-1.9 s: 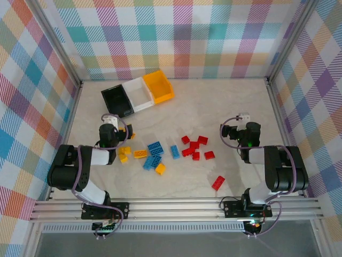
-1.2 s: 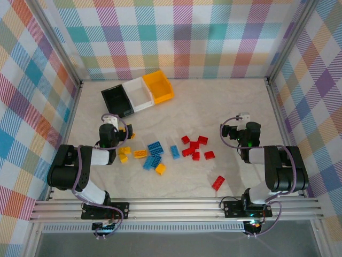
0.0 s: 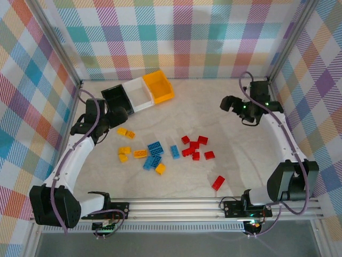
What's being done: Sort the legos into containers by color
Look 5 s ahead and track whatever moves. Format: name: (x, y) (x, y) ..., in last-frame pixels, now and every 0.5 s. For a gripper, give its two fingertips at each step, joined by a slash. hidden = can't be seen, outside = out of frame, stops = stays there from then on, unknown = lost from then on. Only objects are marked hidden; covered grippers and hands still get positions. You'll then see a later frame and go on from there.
red lego brick: (203, 140) (203, 140) (203, 140) (203, 140) (203, 140) (203, 140) (203, 140) (203, 137) (203, 134) stops
robot's left gripper: (105, 123)/(123, 114) (127, 140)/(145, 136) (126, 146)/(145, 141) (123, 147)/(141, 142) (120, 147)/(139, 142) (120, 147)/(140, 142) (121, 147)/(140, 142) (123, 144)/(142, 139) (128, 133)/(147, 128) (139, 111)/(156, 107) (143, 96)/(157, 93)
robot's right gripper: (223, 106)/(240, 113) (207, 142)/(223, 147) (200, 137)/(213, 142) (196, 136)/(209, 141) (197, 137)/(209, 140) (198, 138)/(208, 141) (200, 138)/(208, 140) (199, 132)/(207, 135) (199, 129)/(207, 133) stops

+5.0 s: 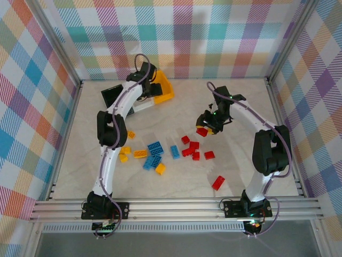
black bin: (118, 101) (115, 99) (123, 99) (133, 101) (141, 106) (143, 107) (146, 108) stops
white bin: (138, 94) (137, 94) (146, 96) (156, 102) (164, 108) (166, 109) (168, 109) stops
orange bin: (158, 87) (158, 88) (168, 93) (180, 102) (188, 109) (189, 111) (192, 111) stops
red lego brick: (202, 132) (202, 131) (204, 133) (207, 130) (208, 124) (194, 113) (192, 115) (193, 117) stops
robot's left gripper: (143, 96)/(157, 93) (146, 99)/(153, 96) (153, 101)/(157, 101) (174, 116)/(178, 117) (171, 115)/(179, 115) (139, 119)/(149, 118) (125, 131)/(136, 128) (127, 133)/(138, 129) (130, 138)/(142, 134) (127, 138)/(139, 134) (125, 139)/(138, 135)
robot's right gripper: (198, 127)/(205, 131) (197, 127)/(205, 132) (199, 127)/(206, 131) (207, 131)/(214, 135) (206, 121)/(213, 126) (189, 109)/(196, 113) (184, 106)/(194, 111) (195, 111)/(208, 117) (206, 145)/(216, 154) (206, 148)/(213, 159) (206, 150)/(211, 160)

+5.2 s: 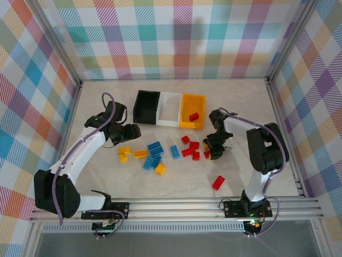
red lego brick: (208, 154) (207, 135) (201, 119) (192, 117) (190, 117) (190, 117) hidden hidden hidden hidden (190, 117)
yellow lego brick: hidden hidden hidden hidden (122, 131) (122, 131) (122, 132) (121, 133) (120, 133) (128, 123) (142, 103)
robot's left gripper: (124, 139)/(137, 134) (125, 139)/(137, 135) (124, 141)/(137, 137) (123, 143)/(136, 138) (123, 147)/(136, 142) (117, 148)/(132, 142) (113, 136)/(126, 128) (115, 136)/(128, 128) (116, 135)/(123, 131) (117, 133)/(122, 130) (130, 95)/(135, 91)
robot's right gripper: (206, 150)/(210, 158) (209, 141)/(213, 146) (193, 106)/(198, 110) (189, 111)/(196, 116) (190, 113)/(199, 118) (189, 135)/(199, 140) (186, 132)/(197, 137) (182, 129)/(193, 134) (182, 129)/(192, 134) (182, 128)/(192, 134) (186, 127)/(196, 133)

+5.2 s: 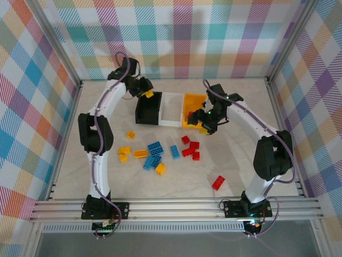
yellow lego brick: (149, 94) (152, 109) (155, 109) stops
small yellow lego brick: (130, 135) (130, 135) (130, 135) (130, 135) (130, 135) (129, 135) (128, 133) (127, 131) (127, 131) (126, 130) (135, 115)
robot's left gripper: (145, 92)/(150, 89) (146, 104)/(153, 102) (138, 107)/(149, 104) (123, 130)/(140, 128) (124, 138)/(139, 138) (124, 138)/(135, 138) (125, 138)/(132, 138) (122, 131)/(134, 130) (123, 133)/(133, 132) (125, 131)/(131, 131) (130, 105)/(135, 104)
robot's right gripper: (189, 126)/(200, 131) (193, 127)/(203, 133) (192, 128)/(202, 134) (190, 131)/(200, 137) (190, 132)/(200, 138) (190, 132)/(200, 138) (189, 133)/(199, 139) (187, 132)/(198, 138) (187, 132)/(197, 138) (189, 134)/(200, 140) (209, 163)/(223, 169)

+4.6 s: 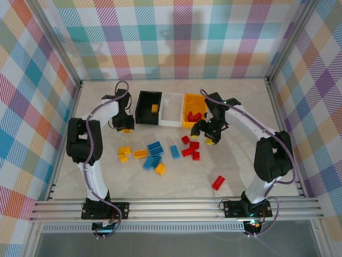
long red lego brick: (218, 183) (218, 183) (218, 183) (217, 176) (209, 142) (199, 117) (195, 113) hidden hidden (193, 110) (193, 110)
small yellow lego brick: (126, 130) (137, 111) (144, 105) (148, 106) stops
long yellow lego brick: (125, 150) (125, 150) (125, 150) (125, 150) (125, 150) (125, 150) (125, 150) (125, 150) (125, 150) (122, 133) (128, 111)
robot's left gripper: (124, 130)/(130, 129) (134, 101)/(139, 100) (141, 104)/(149, 103) (139, 106)/(149, 105) (132, 126)/(144, 125) (126, 144)/(141, 142) (115, 149)/(130, 145) (116, 151)/(131, 148) (119, 151)/(130, 148) (117, 132)/(127, 130) (124, 111)/(134, 107)
robot's right gripper: (193, 138)/(205, 143) (210, 167)/(224, 174) (209, 175)/(222, 184) (211, 181)/(220, 186) (207, 149)/(212, 152) (196, 111)/(201, 114) (190, 115)/(201, 119) (175, 139)/(188, 140) (172, 151)/(187, 151) (168, 153)/(179, 150) (174, 154)/(178, 152)

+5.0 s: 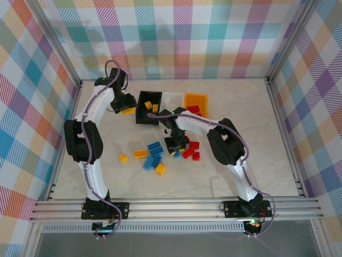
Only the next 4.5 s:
long yellow lego brick: (128, 111) (147, 105) (146, 109) (144, 114) (144, 116) stops
blue lego brick: (176, 152) (176, 138) (174, 126) (171, 114) (170, 108) stops
robot's left gripper: (124, 111)/(133, 108) (141, 104)/(151, 101) (138, 106)/(154, 102) (119, 125)/(139, 120) (111, 159)/(129, 154) (114, 162)/(128, 156) (122, 154)/(128, 152) (125, 120)/(131, 117) (138, 106)/(143, 104) (138, 107)/(147, 102)
robot's right gripper: (174, 154)/(178, 152) (174, 139)/(179, 138) (172, 103)/(177, 104) (168, 104)/(176, 106) (165, 109)/(175, 111) (165, 132)/(176, 133) (168, 145)/(181, 144) (184, 149)/(198, 150) (182, 149)/(196, 151) (182, 150)/(195, 153)

